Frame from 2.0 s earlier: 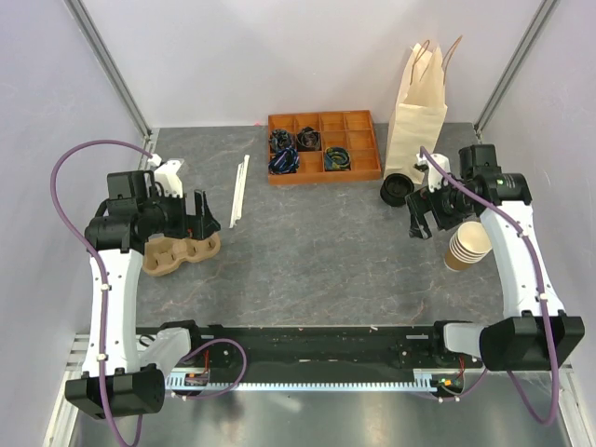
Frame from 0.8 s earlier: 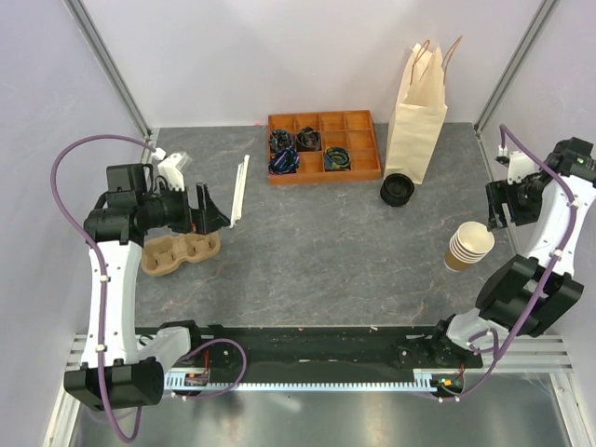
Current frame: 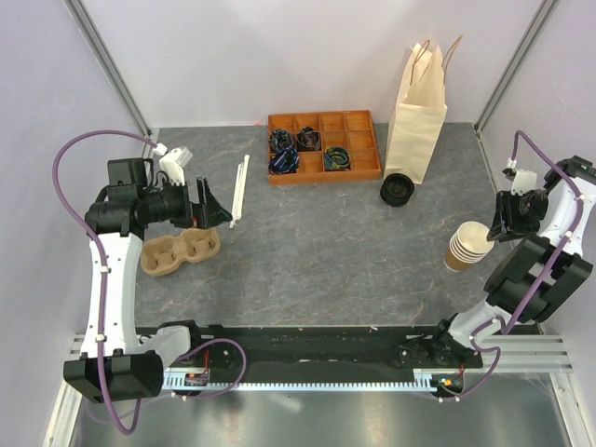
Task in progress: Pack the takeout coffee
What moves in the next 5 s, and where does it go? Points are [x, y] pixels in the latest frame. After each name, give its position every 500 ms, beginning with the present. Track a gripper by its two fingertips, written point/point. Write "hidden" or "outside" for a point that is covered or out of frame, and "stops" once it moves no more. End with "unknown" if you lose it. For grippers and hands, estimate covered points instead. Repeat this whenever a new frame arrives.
single paper cup: [469, 243] [469, 243] [472, 239] [475, 234] [468, 231] [460, 233] [456, 235] [454, 236] [448, 236] stops
stack of paper cups: [467, 249] [466, 249] [470, 245] [473, 240] [465, 237] [456, 238] [453, 239] [451, 241] [445, 241] stops
robot's left gripper: [208, 214]/[231, 216] [208, 212]/[231, 214] [208, 213]/[231, 214] [209, 212]/[232, 214] [239, 202]/[255, 212] [354, 209]/[366, 221] [424, 230]/[439, 237] [435, 233]/[450, 237] [434, 236]/[448, 239] [432, 238]/[445, 239] [429, 238]/[439, 239]
robot's right gripper: [488, 238]/[499, 239] [487, 239]/[491, 239] [491, 239]/[491, 239] [496, 231]/[496, 231] [489, 227]/[489, 227] [479, 229]/[479, 229] [476, 230]/[476, 230] [474, 232]/[474, 232] [465, 232]/[465, 232] stops

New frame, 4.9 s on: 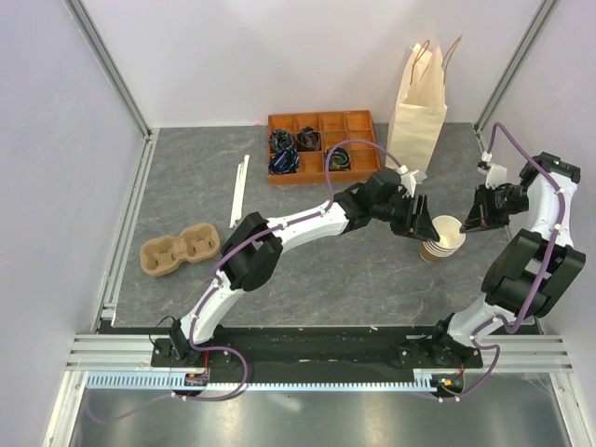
single paper cup: [445, 237] [444, 237] [444, 237] [449, 228] [454, 212] [411, 202] [370, 225] [334, 251] [329, 255] stops
robot's left gripper: [428, 239]/[439, 240] [430, 240]/[439, 240] [426, 245]/[435, 245] [428, 233]/[440, 233] [424, 229]/[438, 230] [357, 186]/[371, 191] [265, 185]/[285, 197] [250, 205]/[272, 214] [249, 213]/[270, 222] stops
robot's right gripper: [462, 230]/[462, 230] [462, 231]/[462, 231] [462, 231]/[462, 231] [468, 221]/[468, 221] [474, 213]/[474, 213] [423, 193]/[423, 193] [349, 233]/[349, 233] [339, 243]/[339, 243] [350, 241]/[362, 228] [403, 250]/[406, 232] [430, 264]/[428, 247]

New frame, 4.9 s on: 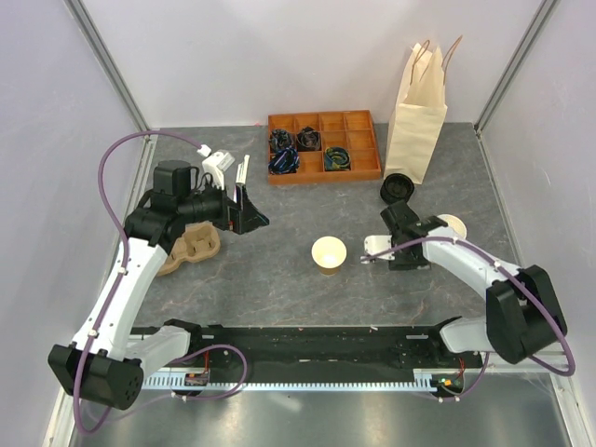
stack of paper cups: [444, 237] [470, 231] [494, 226] stops
robot's left gripper: [247, 212]/[268, 220] [246, 212]/[266, 219] [243, 213]/[262, 217] [230, 204]/[249, 205] [236, 205]/[253, 205] [238, 205]/[254, 205] [240, 206]/[254, 205] [242, 206]/[256, 205] [244, 207]/[256, 206] [244, 200]/[257, 200] [245, 200]/[257, 201]
robot's right gripper: [425, 262]/[423, 245] [451, 250]/[448, 233] [470, 237]/[468, 220] [447, 175]/[458, 155] [402, 200]/[408, 193] [400, 205]/[404, 198] [399, 203]/[402, 197] [400, 202]/[401, 200] [400, 198]/[400, 198] stops

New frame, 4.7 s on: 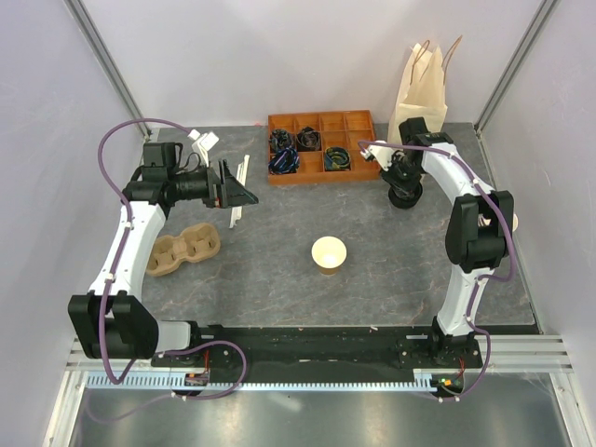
single black lid: [405, 190] [405, 189] [406, 189] [406, 188] [402, 186] [396, 171] [368, 179] [346, 230] [342, 241] [340, 248] [340, 249]
robot's left gripper: [244, 199]/[257, 200] [245, 200]/[257, 201] [245, 201]/[258, 201] [245, 200]/[258, 201] [251, 203]/[263, 202] [296, 203]/[308, 199] [278, 183]/[291, 204] [296, 225]/[301, 260] [325, 239]/[326, 254] [328, 239]/[329, 250] [329, 240]/[329, 243]
robot's right gripper: [399, 196]/[402, 192] [399, 199]/[401, 196] [398, 201]/[402, 195] [400, 200]/[400, 199] [395, 197]/[395, 197] [389, 185]/[389, 185] [360, 184]/[360, 184] [343, 226]/[343, 226] [339, 237]/[339, 237] [337, 243]/[337, 243] [335, 246]/[335, 246]

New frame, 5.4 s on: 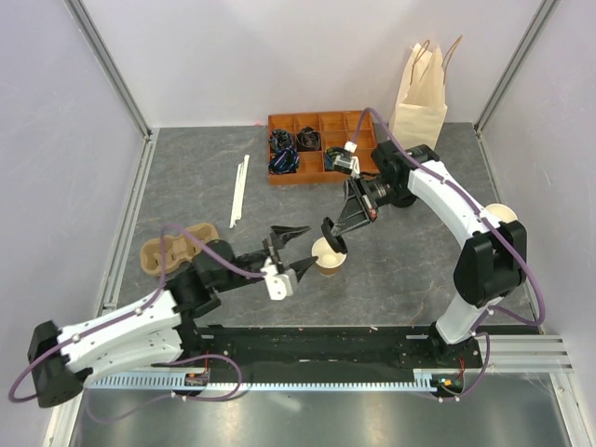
single black lid: [334, 236] [333, 218] [333, 208] [326, 244] [321, 265] [319, 272] [313, 250] [303, 217] [297, 201] stops
robot's left gripper: [311, 229]/[318, 256] [311, 229]/[321, 255] [280, 179]/[302, 200] [304, 223]/[299, 266] [320, 249]/[308, 281] [320, 270]/[316, 279] [316, 260]/[315, 269] [299, 203]/[303, 204] [293, 199]/[297, 198] stops
robot's right gripper: [332, 233]/[332, 233] [331, 219]/[331, 219] [333, 209]/[333, 209] [324, 258]/[324, 258] [319, 275]/[319, 275] [318, 275]/[318, 275] [334, 205]/[337, 193] [346, 187]/[365, 183] [321, 187]/[332, 188] [315, 200]/[323, 202] [315, 204]/[320, 205]

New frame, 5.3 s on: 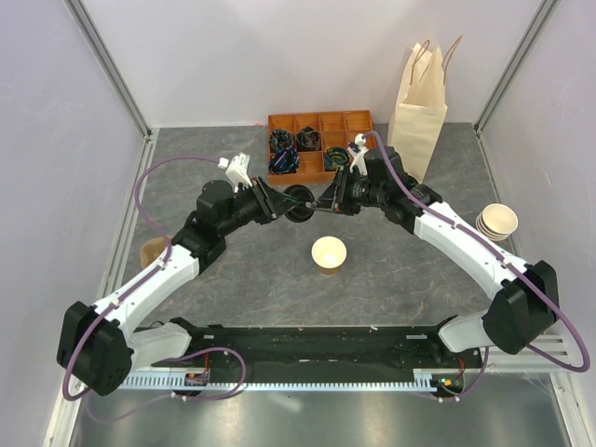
single paper cup: [329, 255] [329, 255] [329, 255] [329, 255] [329, 255] [329, 255] [329, 258] [324, 255] [318, 249] stops
single black lid: [298, 203] [300, 204] [327, 212] [330, 238] [331, 248] [329, 250] [329, 253] [324, 250] [318, 243] [315, 245] [318, 238]
robot's left gripper: [294, 201]/[298, 199] [298, 203]/[302, 202] [264, 211]/[285, 213] [223, 204]/[243, 201] [225, 208]/[244, 204] [225, 208]/[244, 204] [225, 208]/[244, 204] [225, 208]/[244, 204] [224, 208]/[243, 204] [224, 208]/[243, 204] [227, 203]/[244, 200]
robot's right gripper: [314, 206]/[317, 207] [314, 207]/[314, 207] [344, 204]/[344, 204] [342, 243]/[342, 243] [339, 238]/[339, 238] [334, 237]/[334, 237] [335, 241]/[335, 241] [330, 239]/[330, 239] [325, 230]/[325, 230] [320, 235]/[324, 228] [316, 230]/[325, 216]

